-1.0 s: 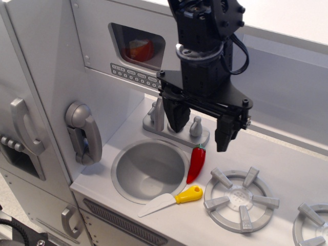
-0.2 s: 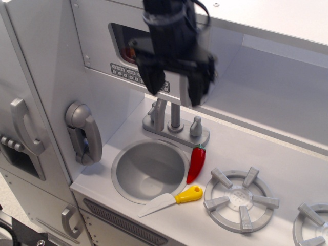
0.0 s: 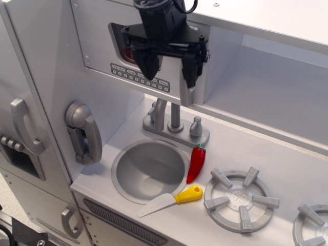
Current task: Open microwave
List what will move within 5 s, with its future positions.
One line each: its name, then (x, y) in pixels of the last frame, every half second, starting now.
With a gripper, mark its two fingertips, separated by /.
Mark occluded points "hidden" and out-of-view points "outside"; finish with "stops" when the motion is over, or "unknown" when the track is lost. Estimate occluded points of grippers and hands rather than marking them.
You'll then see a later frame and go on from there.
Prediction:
white microwave door: (141, 49) (141, 49) (141, 49) (133, 55) (126, 60) (126, 60) (126, 60) (121, 63) (113, 68) (79, 77) (59, 80)
black robot gripper: (150, 79)/(191, 88) (163, 79)/(203, 85) (173, 77)/(196, 80) (150, 90)/(167, 95) (125, 107)/(142, 113) (178, 115)/(210, 125) (231, 123)/(277, 137) (198, 99)/(242, 109) (147, 90)/(187, 98) (102, 104)/(139, 118) (69, 77)/(105, 90)

